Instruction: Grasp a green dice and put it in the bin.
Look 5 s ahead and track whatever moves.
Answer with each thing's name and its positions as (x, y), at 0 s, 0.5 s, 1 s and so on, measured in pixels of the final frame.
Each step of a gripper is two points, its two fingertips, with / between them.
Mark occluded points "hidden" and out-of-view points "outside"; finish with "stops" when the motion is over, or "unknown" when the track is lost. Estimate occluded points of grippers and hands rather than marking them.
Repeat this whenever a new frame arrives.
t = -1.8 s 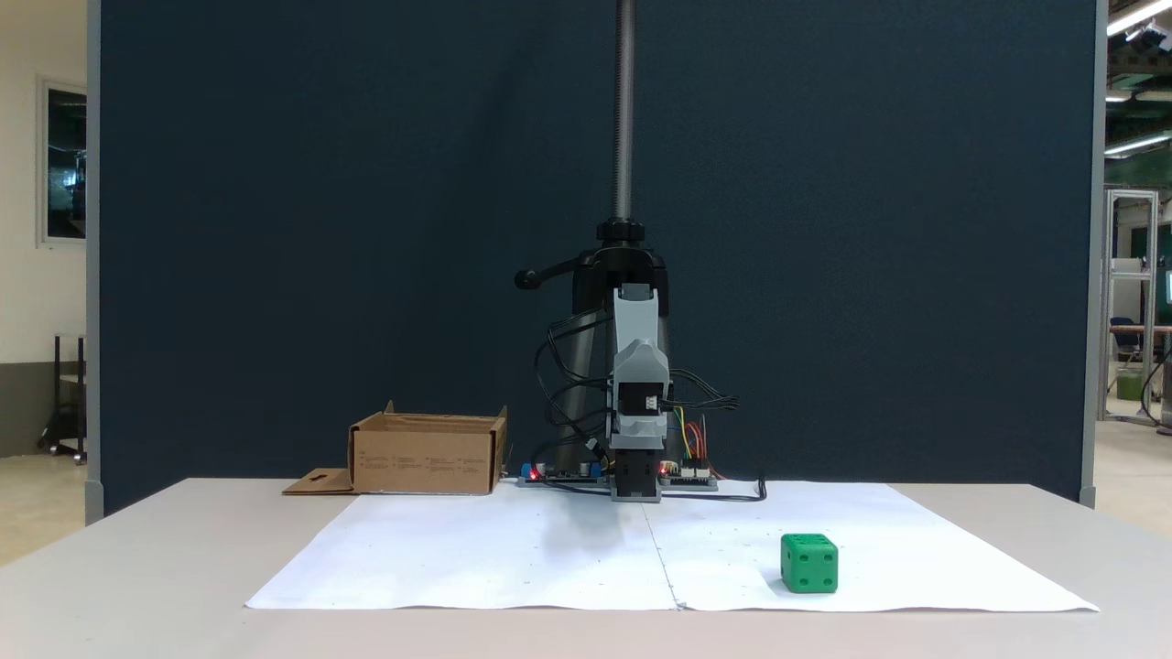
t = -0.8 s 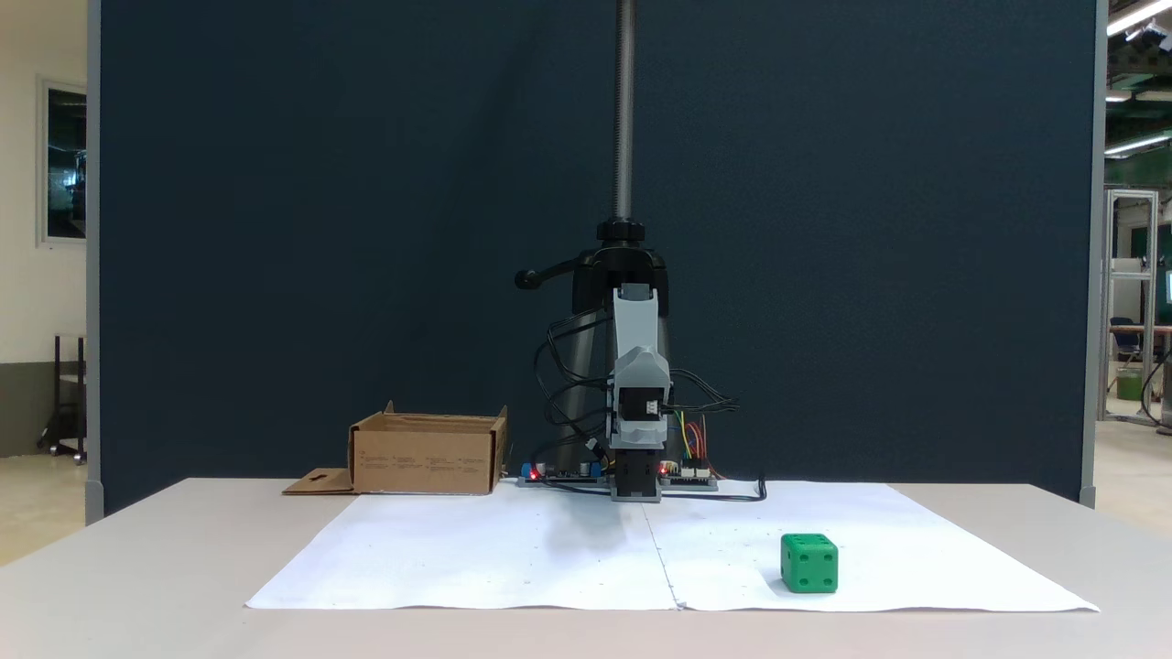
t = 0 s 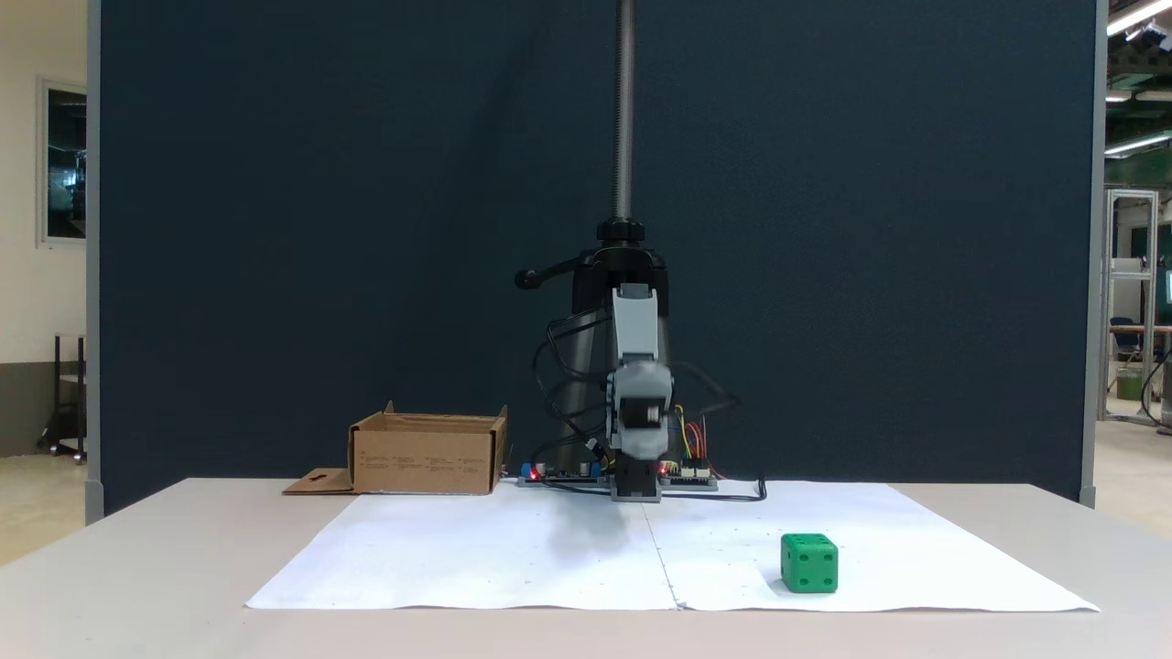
gripper: (648, 355)/(653, 414) (701, 357)/(697, 411) (715, 453)/(700, 470) (715, 474)/(712, 467) (761, 502)/(756, 493) (798, 540)/(787, 527) (801, 547)/(790, 534) (817, 550)/(803, 540) (840, 559)/(821, 548) (841, 580)/(821, 565) (844, 595)/(825, 580)

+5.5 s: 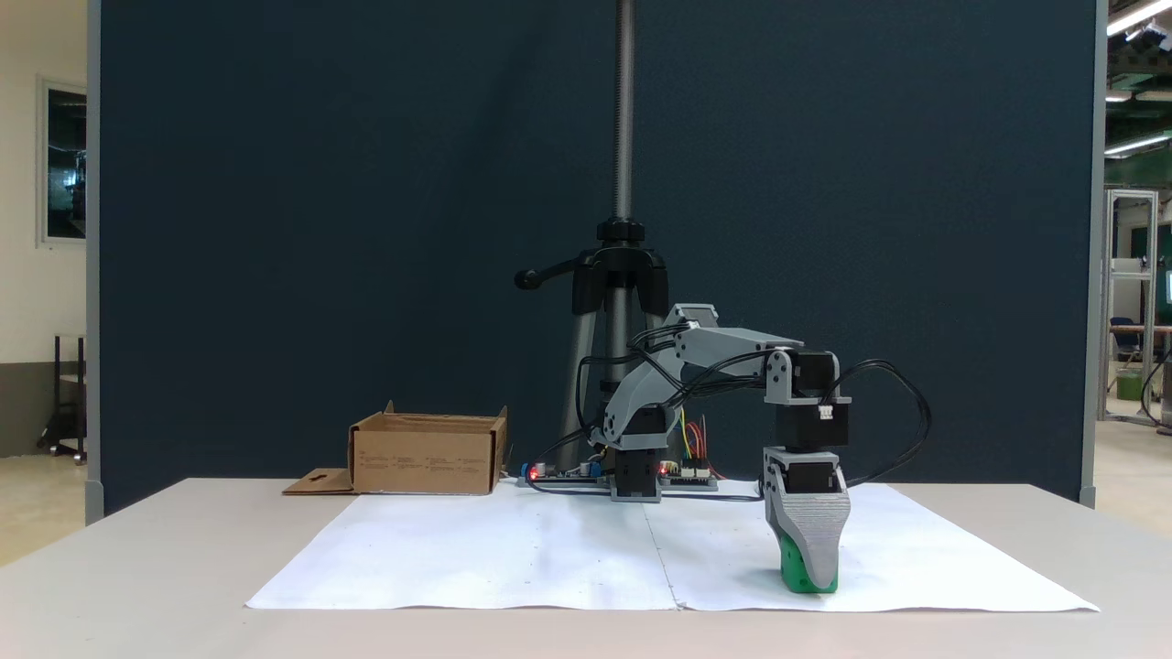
green dice: (809, 564) (809, 564) (803, 562) (761, 531) (582, 405) (442, 374) (427, 370) hidden hidden hidden hidden
gripper: (844, 599)/(825, 584) (839, 600)/(821, 585) (830, 599)/(820, 590) (800, 581)/(795, 575) (534, 425)/(558, 436) (382, 372)/(408, 385) (386, 366)/(408, 378) (393, 405)/(414, 417) (395, 413)/(429, 429) (375, 334)/(407, 366) (444, 277)/(466, 329)

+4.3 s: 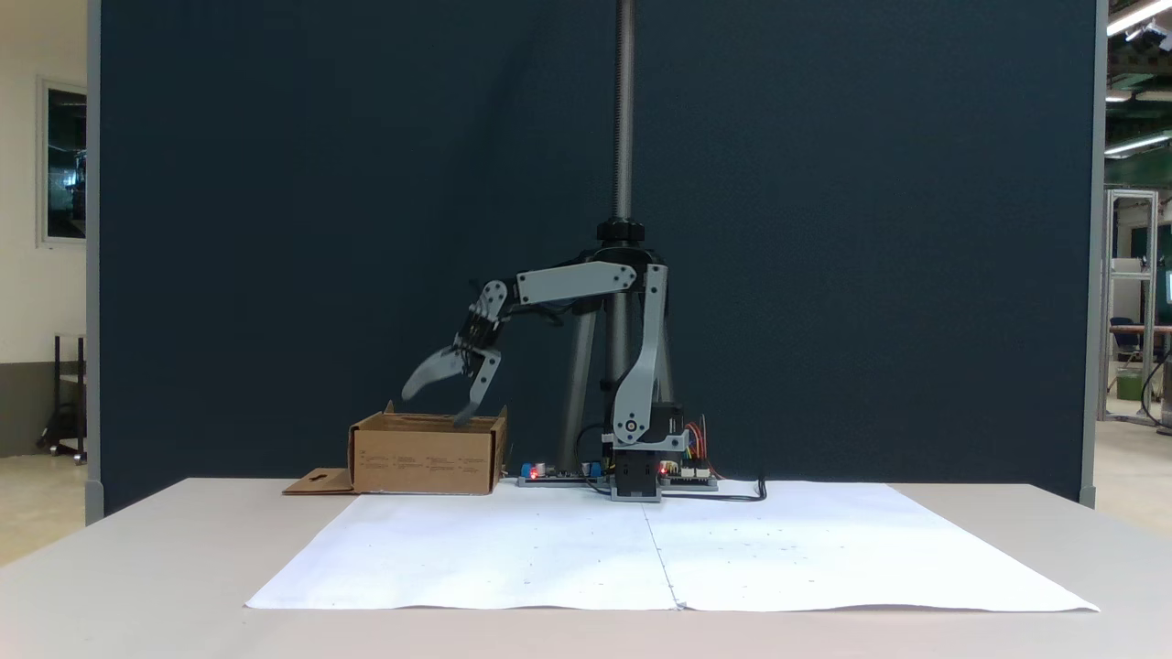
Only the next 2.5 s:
gripper: (391, 389)/(428, 411) (374, 269)/(399, 317) (575, 407)/(586, 448) (651, 448)/(650, 492) (650, 421)/(650, 474) (649, 360)/(650, 421)

